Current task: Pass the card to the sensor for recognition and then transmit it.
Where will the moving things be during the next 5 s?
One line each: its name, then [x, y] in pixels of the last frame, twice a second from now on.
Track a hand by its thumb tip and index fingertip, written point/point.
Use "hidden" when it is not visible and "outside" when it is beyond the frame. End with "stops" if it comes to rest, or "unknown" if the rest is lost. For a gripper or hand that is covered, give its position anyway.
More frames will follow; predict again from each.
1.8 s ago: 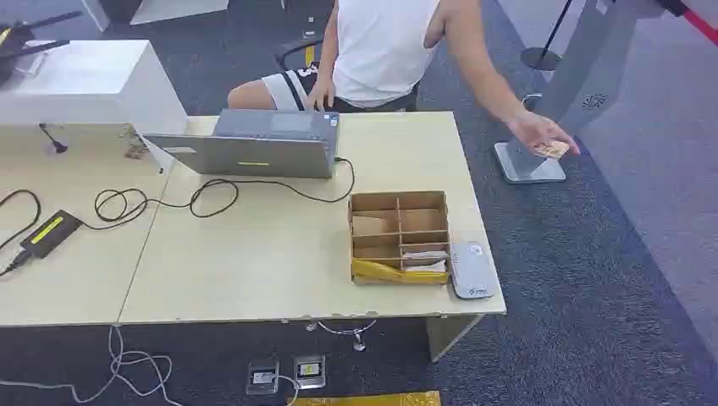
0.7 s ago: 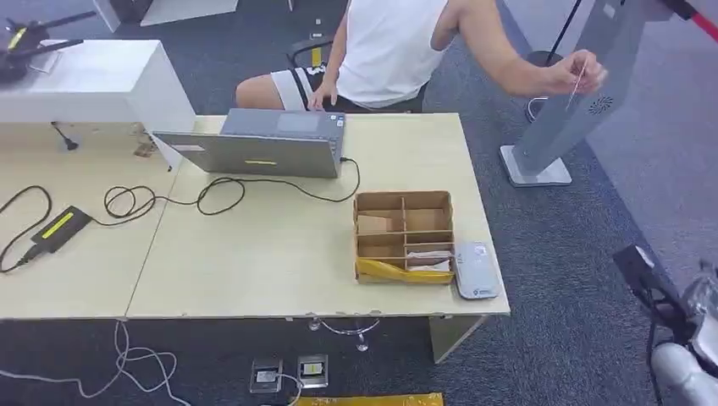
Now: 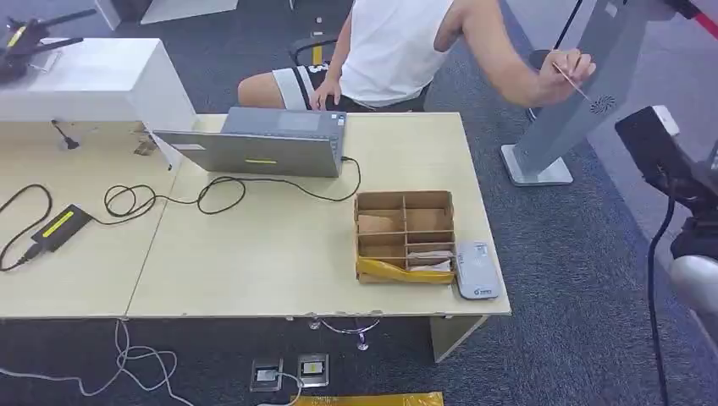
orange card: [572, 83] [524, 124] [486, 128] [482, 136] [480, 142] [484, 151] [502, 177] [538, 226] [526, 241] [510, 247] [506, 252]
right robot hand: [690, 179]/[716, 129] [554, 164]/[581, 77] [507, 151]/[521, 76] [487, 150]/[494, 101] [476, 151]/[482, 121] [479, 159]/[488, 137] [498, 184]/[502, 167] [534, 231]/[541, 219] [522, 246]/[529, 233] [505, 253]/[512, 239] [501, 258]/[507, 245]
human hand on the left: [338, 103]/[323, 110] [337, 103]/[322, 109] [331, 103]/[315, 109] [330, 102]/[315, 108] [329, 102]/[313, 107] [319, 81]/[304, 86] [291, 55]/[281, 62] [257, 63]/[251, 78] [244, 69]/[240, 83] [241, 72]/[236, 84] [244, 79]/[235, 89]
human hand on the right: [565, 76]/[562, 59] [512, 113]/[525, 111] [475, 117]/[488, 116] [467, 127]/[480, 127] [447, 134]/[449, 131] [407, 130]/[396, 128] [380, 122]/[376, 129] [380, 120]/[377, 129] [362, 110]/[366, 119] [333, 96]/[338, 103] [315, 88]/[313, 95]

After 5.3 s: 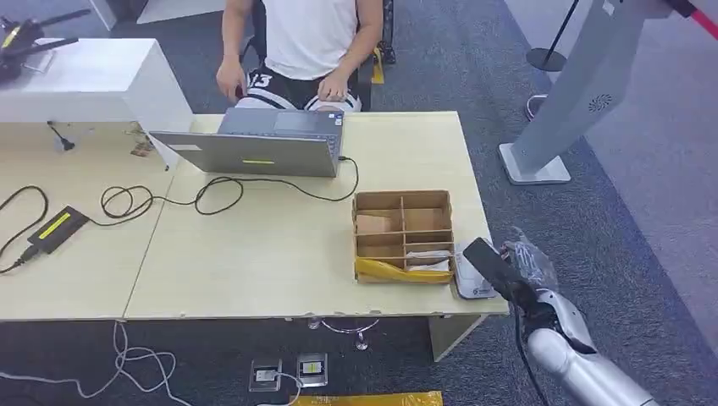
orange card: [504, 256] [501, 260] [501, 259] [521, 193] [505, 151] [479, 133] [472, 128] [468, 121] [465, 114] [443, 123] [407, 142]
right robot hand: [499, 261]/[505, 248] [497, 266]/[501, 252] [497, 265]/[501, 252] [517, 200]/[523, 184] [501, 159]/[509, 141] [475, 141]/[484, 123] [468, 136]/[475, 118] [465, 130]/[473, 110] [464, 124]/[472, 102] [437, 143]/[446, 104] [393, 181]/[404, 112]
human hand on the right: [322, 90]/[321, 100] [326, 91]/[329, 102] [368, 47]/[375, 56] [367, 58]/[370, 70] [371, 58]/[374, 72] [392, 70]/[402, 81] [434, 109]/[456, 116] [447, 117]/[468, 115] [453, 117]/[470, 105] [438, 119]/[454, 113] [408, 123]/[425, 133]

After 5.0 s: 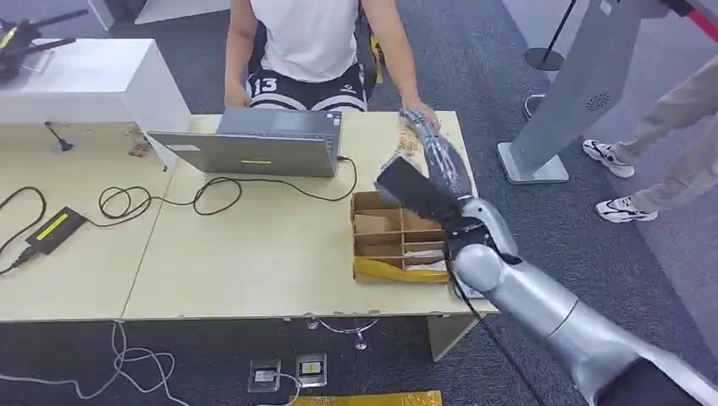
right robot hand: [393, 181]/[404, 112] [408, 244]/[415, 179] [423, 279]/[429, 216] [430, 271]/[439, 208] [427, 264]/[435, 205] [422, 264]/[431, 209] [418, 263]/[429, 212] [418, 260]/[431, 206] [417, 265]/[429, 210] [414, 268]/[428, 218] [414, 268]/[427, 228]
human hand on the left: [248, 100]/[240, 111] [247, 101]/[239, 112] [247, 100]/[239, 112] [255, 80]/[248, 91] [267, 60]/[259, 71] [271, 84]/[263, 94] [274, 103]/[265, 112] stops

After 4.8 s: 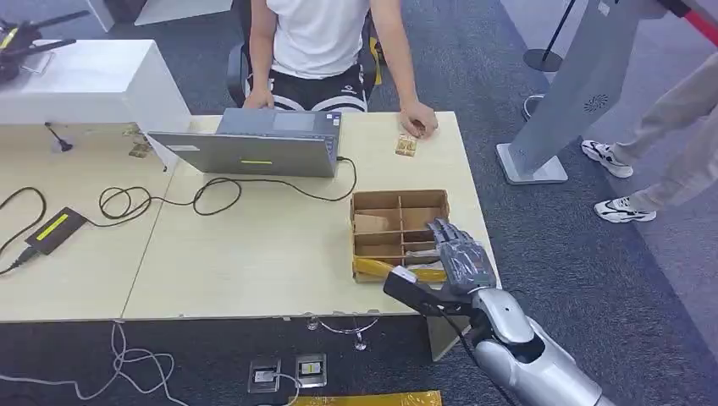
pale printed card: [425, 256] [425, 256] [421, 254] [419, 250] [434, 210] [459, 170] [449, 132] [439, 124] hidden [424, 132] [359, 100]
right robot hand: [413, 269]/[427, 222] [416, 266]/[427, 236] [414, 261]/[423, 242] [412, 256]/[421, 238] [431, 218]/[435, 195] [459, 178]/[463, 154] [446, 142]/[452, 116] [435, 131]/[442, 107] [438, 135]/[450, 58] [464, 146]/[495, 61] outside
human hand on the left: [273, 103]/[263, 112] [273, 103]/[263, 112] [272, 103]/[263, 112] [273, 103]/[263, 112] [273, 103]/[263, 112] [271, 76]/[260, 91] [296, 83]/[291, 97] [359, 72]/[380, 68] [349, 54]/[366, 52] [275, 83]/[273, 95] [257, 86]/[252, 100]
human hand on the right: [415, 132]/[426, 137] [415, 132]/[426, 137] [415, 132]/[426, 137] [415, 132]/[426, 137] [415, 132]/[426, 136] [420, 103]/[425, 115] [431, 115]/[443, 112] [427, 121]/[441, 119] [416, 119]/[431, 124] [425, 120]/[438, 124] [359, 94]/[365, 101]

